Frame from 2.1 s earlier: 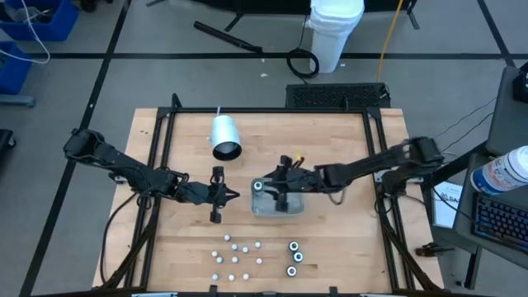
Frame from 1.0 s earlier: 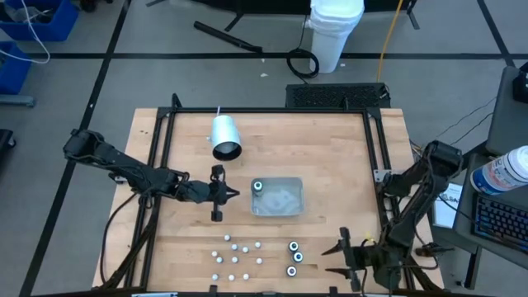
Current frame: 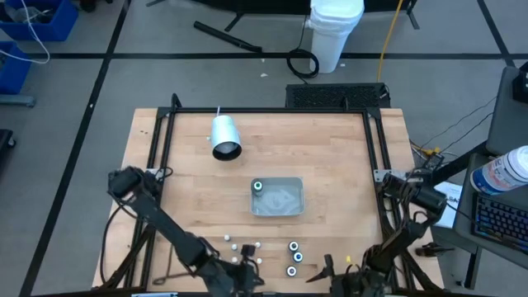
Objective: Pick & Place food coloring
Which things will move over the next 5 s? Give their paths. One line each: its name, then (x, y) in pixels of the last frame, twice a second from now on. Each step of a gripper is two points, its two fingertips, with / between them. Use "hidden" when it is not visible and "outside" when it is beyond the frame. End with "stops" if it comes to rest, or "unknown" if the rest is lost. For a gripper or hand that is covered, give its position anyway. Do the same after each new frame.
robot's left gripper: (267, 286)/(267, 287) (278, 277)/(278, 278) (279, 271)/(279, 272) (279, 271)/(280, 272) (282, 274)/(282, 275) (285, 270)/(285, 272) (287, 270)/(287, 271) (283, 273)/(283, 275) (282, 275)/(282, 276) (281, 277)/(281, 278) (275, 293)/(275, 294)
robot's right gripper: outside/(307, 285) (304, 293)/(304, 279) (298, 285)/(299, 272) (296, 283)/(298, 271) (296, 283)/(297, 270) (296, 282)/(297, 270) (295, 281)/(296, 269) (291, 282)/(293, 270) (285, 279)/(287, 267) (284, 281)/(284, 271) (284, 295)/(283, 285)

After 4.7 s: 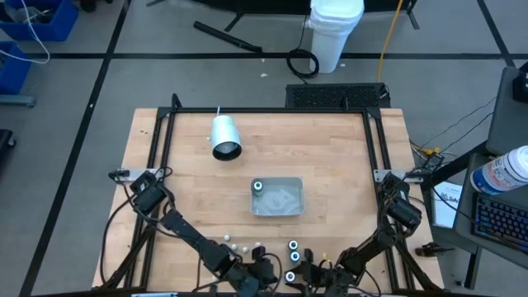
food coloring bottle: (290, 276) hidden hidden (278, 269) (276, 274) (276, 273) (276, 272) (275, 272) (275, 270) (275, 268) (272, 262)
robot's left gripper: (278, 282)/(278, 283) outside (246, 295)/outside (263, 277)/(263, 286) (280, 270)/(276, 294) (283, 267)/(281, 283) (284, 268)/(283, 277) (284, 269)/(283, 278) (284, 268)/(283, 278) (284, 266)/(281, 283) (244, 282)/outside
robot's right gripper: (285, 284)/(285, 275) outside/(280, 295) (285, 275)/(285, 264) (273, 272)/(272, 261) (271, 272)/(270, 262) (270, 268)/(269, 257) (270, 268)/(269, 257) (269, 274)/(268, 255) (266, 271)/(265, 259) (265, 269)/(264, 259) (263, 262)/(263, 252)

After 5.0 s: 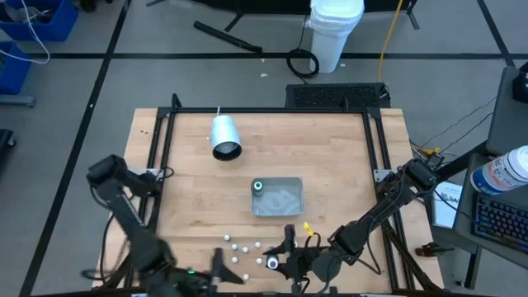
food coloring bottle: (272, 262) (252, 218) (260, 208) (268, 199) (276, 190) (273, 190) (272, 190) (271, 192) (271, 195) (272, 197) (273, 199)
robot's left gripper: (244, 282)/outside (220, 273)/(219, 280) (216, 272)/(216, 278) (217, 272)/(217, 277) (224, 267)/(224, 273) (230, 264)/(230, 269) stops
robot's right gripper: (263, 262)/(263, 252) (244, 216)/(244, 207) (242, 204)/(241, 196) (259, 191)/(260, 183) (267, 190)/(268, 183) (266, 192)/(267, 185) (264, 194)/(266, 188) (263, 196)/(264, 189) (264, 200)/(265, 192) stops

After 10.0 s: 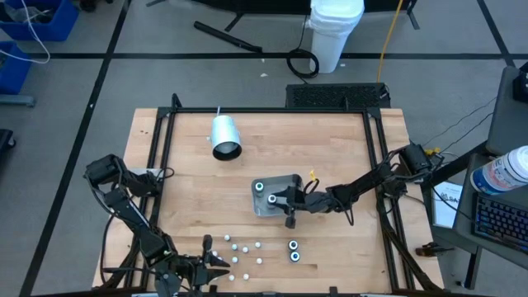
robot's left gripper: (232, 268)/(231, 273) (232, 268)/(231, 273) (232, 267)/(231, 273) (232, 267)/(231, 273) (232, 267)/(231, 272) (232, 267)/(231, 272) (232, 267)/(231, 272) (235, 261)/(235, 266) (249, 221)/(249, 223) (250, 212)/(250, 213) (252, 204)/(252, 205)
robot's right gripper: (269, 201)/(270, 195) (264, 199)/(266, 193) (261, 200)/(262, 194) (259, 200)/(261, 194) (259, 204)/(260, 197) (259, 207)/(261, 197) (258, 211)/(260, 197) (279, 205)/(278, 192) (297, 188)/(297, 187) (319, 178)/(319, 178) (316, 181)/(316, 181)

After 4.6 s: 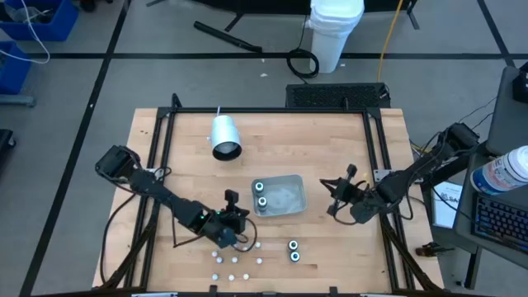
food coloring bottle: (262, 204) (262, 204) (261, 204) (260, 204) (260, 203) (261, 202) (271, 197) (271, 195) (271, 193) stops
food coloring bottle: (259, 189) (258, 189) (258, 188) (257, 188) (257, 188) (257, 188) (270, 182) (269, 180) stops
gray plastic tray: (279, 196) (278, 195) (278, 195) (277, 195) (276, 196) (277, 196) (287, 191) (286, 189) (286, 186) (285, 184) (288, 181)
robot's left gripper: (251, 209)/(251, 210) (251, 205)/(251, 205) (253, 199)/(253, 199) (252, 196)/(252, 197) (251, 199)/(252, 199) (246, 202)/(247, 204) (238, 202)/(238, 202) (244, 208)/(244, 209) (255, 206)/(255, 207) stops
robot's right gripper: (320, 180)/(320, 180) (315, 183)/(315, 183) (308, 188)/(308, 188) (298, 192)/(298, 192) (299, 193)/(299, 193) (301, 192)/(301, 192) (311, 193)/(311, 193) (313, 193)/(313, 193) (310, 181)/(310, 181) (312, 178)/(312, 178) (309, 174)/(310, 174)

